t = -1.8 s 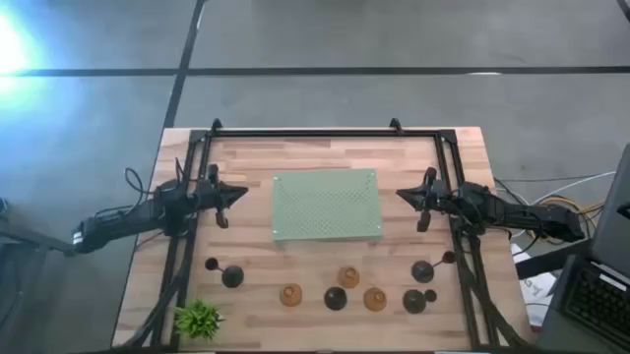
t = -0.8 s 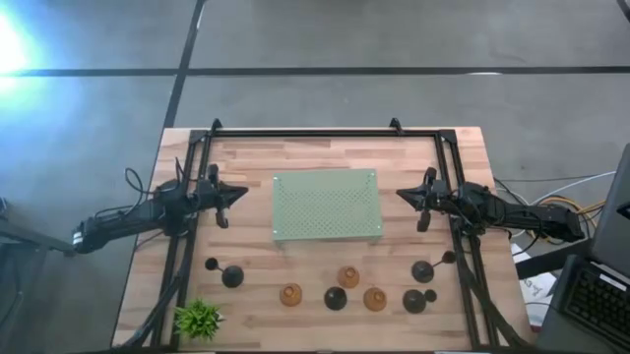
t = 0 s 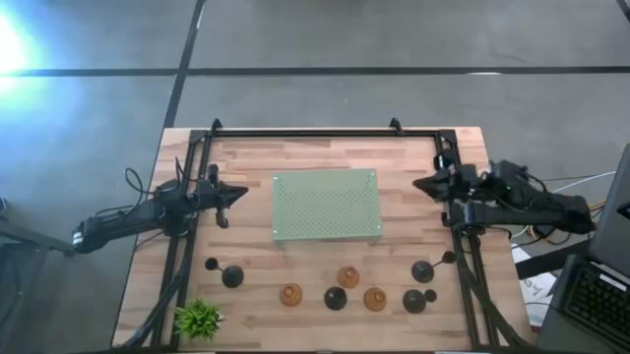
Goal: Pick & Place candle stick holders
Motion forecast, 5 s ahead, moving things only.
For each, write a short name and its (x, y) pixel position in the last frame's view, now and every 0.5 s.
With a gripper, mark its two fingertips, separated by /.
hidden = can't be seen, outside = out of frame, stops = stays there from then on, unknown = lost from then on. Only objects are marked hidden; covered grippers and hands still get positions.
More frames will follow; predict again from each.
robot's right gripper: (412, 183)/(412, 183) (391, 208)/(391, 208) (414, 227)/(414, 227) (394, 246)/(394, 246) (380, 271)/(380, 271) (381, 278)/(381, 276) (380, 288)/(382, 279) (381, 292)/(382, 285) (379, 295)/(380, 288) (381, 292)/(382, 289) (383, 292)/(383, 292)

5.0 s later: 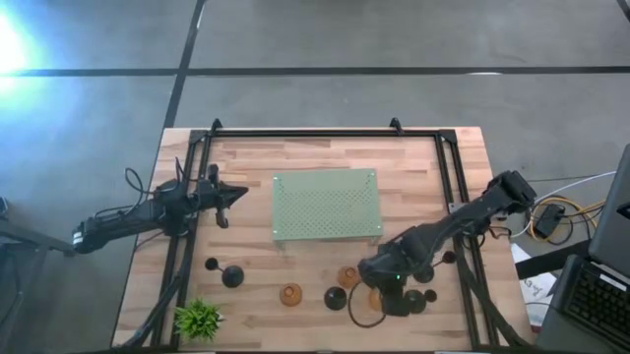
amber glass candle holder: (380, 298) (375, 271) (369, 244) (364, 217) stops
robot's right gripper: (383, 292)/(383, 292) (378, 249)/(378, 248) (372, 218)/(372, 217) (369, 210)/(369, 210) (370, 212)/(370, 211) (370, 210)/(370, 210) (371, 211)/(371, 209) (368, 208)/(369, 203) (370, 210)/(370, 200) (368, 206)/(369, 196) (365, 238)/(363, 229)

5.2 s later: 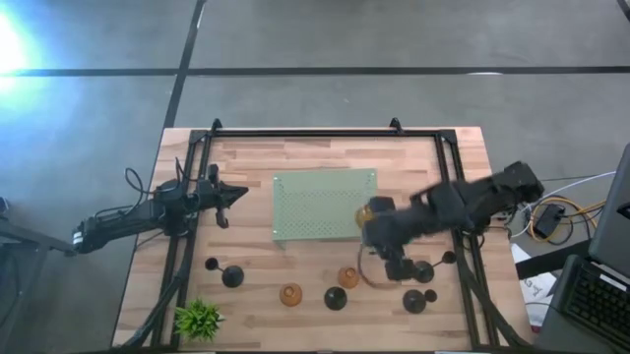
robot's right gripper: (371, 253)/(369, 245) (370, 272)/(368, 265) (369, 277)/(368, 271) (369, 281)/(367, 274) (364, 280)/(362, 272) (363, 280)/(363, 272) (357, 286)/(356, 277) (351, 278)/(348, 270) (352, 271)/(349, 265) stops

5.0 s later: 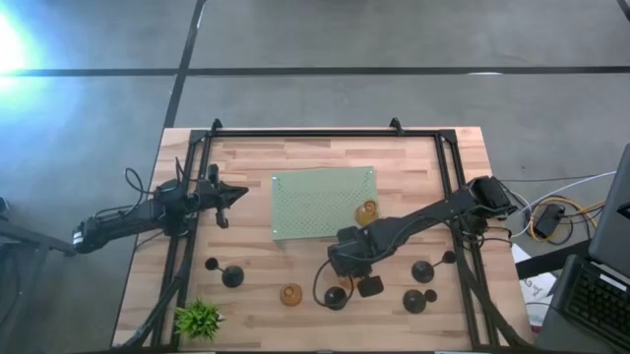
amber glass candle holder: (348, 277) (349, 277) (351, 278) (353, 276) (345, 258) (334, 226) (328, 199) stops
robot's right gripper: (349, 271)/(349, 270) (352, 275)/(352, 275) (355, 277)/(355, 277) (359, 274)/(359, 274) (350, 253)/(350, 253) (344, 213)/(344, 213) (333, 188)/(333, 188) stops

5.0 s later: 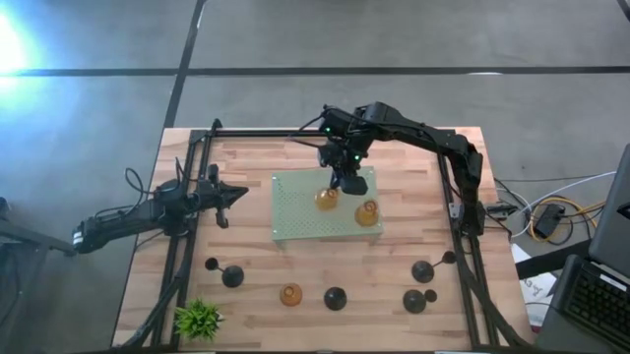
robot's right gripper: (332, 187)/(332, 187) (332, 188)/(331, 185) (331, 189)/(330, 184) (333, 192)/(332, 187) (334, 201)/(334, 201) (333, 203)/(333, 203) (331, 195)/(331, 194) (327, 191)/(327, 191) (326, 190)/(326, 190) (329, 183)/(329, 183) (362, 170)/(362, 170)

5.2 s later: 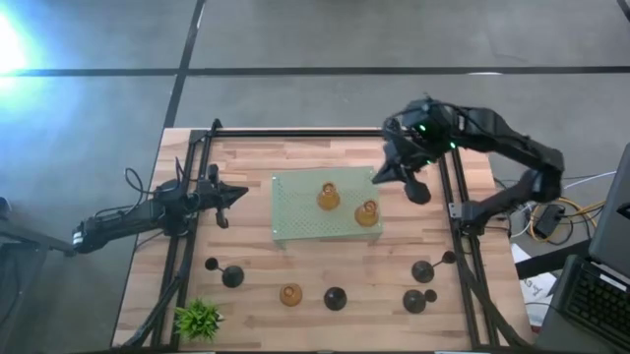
robot's left gripper: (249, 190)/(249, 191) (249, 190)/(249, 191) (249, 190)/(249, 191) (248, 187)/(248, 188) (246, 191)/(246, 192) (259, 195)/(259, 196) (282, 220)/(282, 221) (291, 252)/(291, 253) (280, 276)/(280, 277) (286, 283)/(285, 283) (293, 282)/(288, 288)
robot's right gripper: (375, 182)/(375, 182) (400, 196)/(400, 196) (406, 200)/(406, 200) (411, 184)/(411, 184) (406, 189)/(406, 189) stops

